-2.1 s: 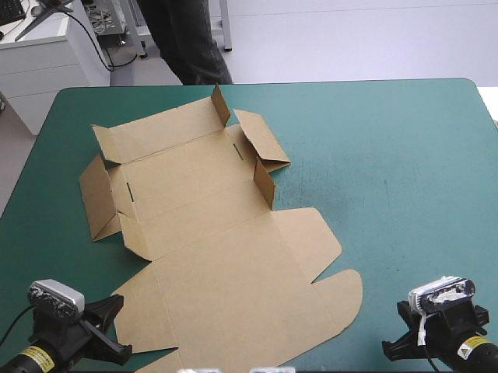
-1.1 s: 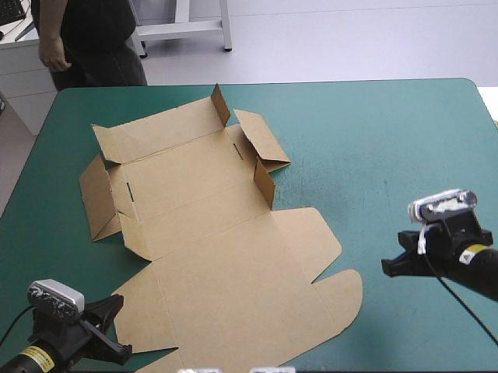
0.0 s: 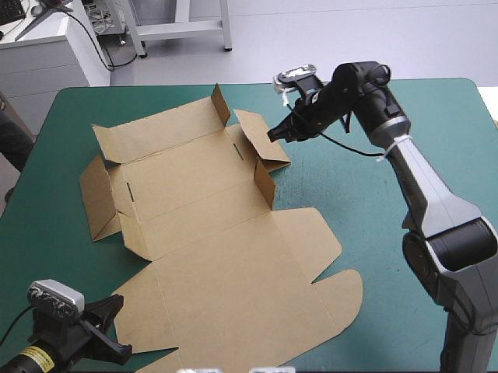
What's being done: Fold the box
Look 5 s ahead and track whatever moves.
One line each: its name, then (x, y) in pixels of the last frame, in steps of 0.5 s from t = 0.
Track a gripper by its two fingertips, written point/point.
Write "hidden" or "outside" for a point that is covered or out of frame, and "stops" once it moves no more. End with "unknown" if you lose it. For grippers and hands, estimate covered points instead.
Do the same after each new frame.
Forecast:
brown cardboard box: (217, 238) (217, 238) (217, 238) (225, 239) (252, 247) (247, 257) stops
left gripper: (117, 295)/(123, 299) (117, 295)/(123, 299) (117, 295)/(123, 299) (117, 295)/(123, 299) (117, 295)/(123, 299) (117, 295)/(123, 299) (117, 295)/(123, 299) (117, 295)/(123, 299) (117, 295)/(123, 299) (118, 295)/(123, 299) (138, 254)/(142, 259)
right gripper: (287, 141)/(298, 139) (259, 168)/(275, 162) (259, 179)/(272, 173) (263, 184)/(267, 180) (262, 176)/(263, 171) (251, 178)/(252, 174) (252, 181)/(255, 168) (310, 121)/(319, 111) (439, 158)/(451, 154) (459, 281)/(469, 277) (439, 278)/(450, 274)

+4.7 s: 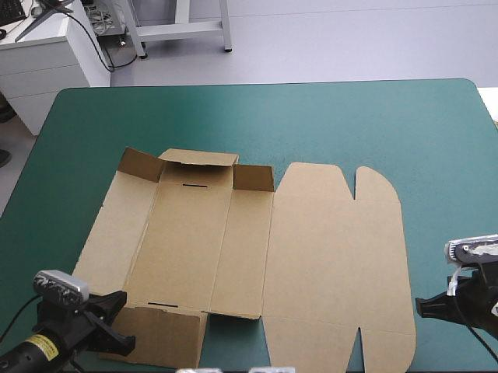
brown cardboard box: (248, 259) (248, 259) (248, 259) (248, 259) (248, 259) (248, 259) (249, 259) (252, 258) (261, 252) (270, 241) (282, 246)
left gripper: (121, 291)/(126, 295) (146, 238)/(149, 243) (104, 218)/(105, 229) (63, 200)/(60, 217) (96, 239)/(86, 246) (124, 246)/(111, 253) (122, 251)/(115, 256) (126, 242)/(123, 246) (156, 193)/(152, 196) (199, 157)/(196, 158) (229, 153)/(226, 157)
right gripper: (448, 281)/(458, 276) (435, 277)/(446, 274) (435, 277)/(446, 274) (435, 277)/(446, 274) (435, 277)/(446, 274) (435, 277)/(446, 274) (435, 277)/(446, 274) (435, 277)/(446, 274) (433, 277)/(444, 274) (428, 277)/(439, 273) (427, 276)/(439, 273)

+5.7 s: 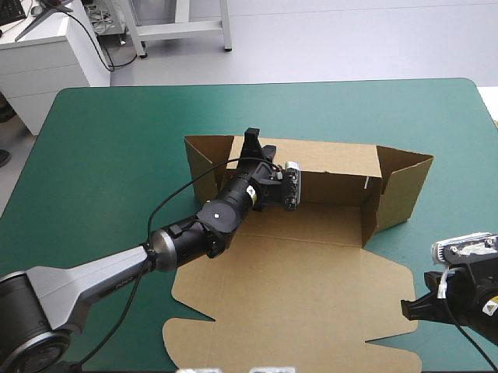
brown cardboard box: (300, 253) (300, 254) (300, 255) (302, 257) (302, 258) (302, 258) (300, 258) (297, 258) (295, 258) (293, 258) (290, 258)
left gripper: (272, 148)/(271, 156) (272, 153)/(271, 161) (273, 157)/(271, 165) (272, 160)/(271, 168) (272, 163)/(270, 170) (272, 164)/(270, 172) (270, 164)/(269, 172) (269, 163)/(269, 171) (269, 160)/(269, 168) stops
right gripper: (426, 275)/(437, 272) (426, 275)/(437, 272) (418, 276)/(435, 269) (407, 250)/(429, 235) (410, 179)/(420, 156) (403, 144)/(409, 117) (397, 165)/(402, 140) (402, 183)/(404, 159) (407, 185)/(410, 161) (407, 192)/(410, 168) (397, 208)/(400, 183)

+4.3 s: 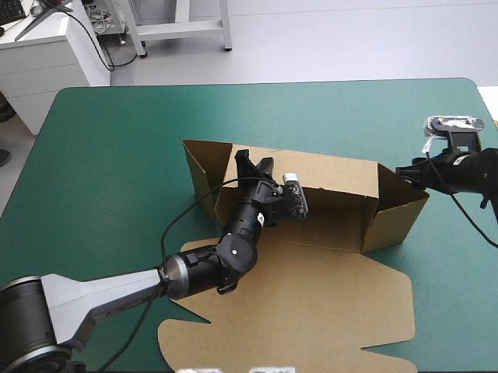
right gripper: (412, 185)/(415, 161) (402, 200)/(405, 176) (393, 215)/(395, 191) (382, 223)/(387, 200) (369, 220)/(382, 200) (356, 218)/(378, 200) (359, 213)/(377, 201) (367, 208)/(378, 201) (369, 206)/(377, 201) (370, 204)/(377, 200) (370, 200)/(376, 196)

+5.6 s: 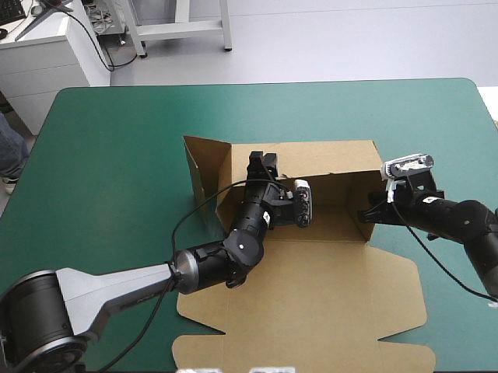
brown cardboard box: (295, 253) (299, 250) (304, 246) (309, 249) (312, 252) (311, 253) (311, 253) (304, 250) (294, 243) (284, 225) (274, 208)
left gripper: (272, 155)/(270, 179) (211, 132)/(213, 146) (149, 112)/(156, 116) (87, 149)/(93, 152) (43, 181)/(49, 183) (73, 189)/(73, 194) (79, 189)/(78, 195) (80, 190)/(79, 196) (88, 189)/(87, 195) (122, 180)/(122, 186) (155, 172)/(155, 177)
right gripper: (369, 195)/(375, 192) (372, 190)/(378, 186) (374, 184)/(380, 180) (353, 170)/(359, 167) (335, 165)/(346, 159) (343, 145)/(368, 139) (333, 154)/(356, 148) (333, 164)/(348, 159) (336, 165)/(343, 162) (339, 146)/(346, 143) (342, 128)/(349, 125)

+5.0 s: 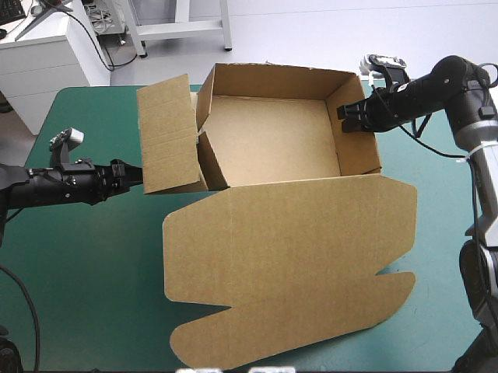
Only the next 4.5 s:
brown cardboard box: (275, 207) (265, 216) (261, 230) (256, 236) (242, 245) (229, 252) (223, 256) (224, 254) (230, 247) (246, 248)
left gripper: (155, 172)/(155, 177) (158, 166)/(158, 172) (165, 170)/(165, 175) (173, 174)/(170, 180) (170, 191)/(155, 196) (153, 208)/(137, 212) (139, 219)/(127, 222) (141, 208)/(132, 210) (162, 180)/(153, 181) (188, 172)/(180, 172)
right gripper: (342, 128)/(349, 124) (327, 134)/(334, 130) (306, 147)/(313, 143) (294, 151)/(302, 148) (278, 161)/(286, 157) (264, 168)/(272, 164) (258, 171)/(266, 168) (266, 169)/(274, 166) (287, 164)/(295, 163) (309, 167)/(317, 167)

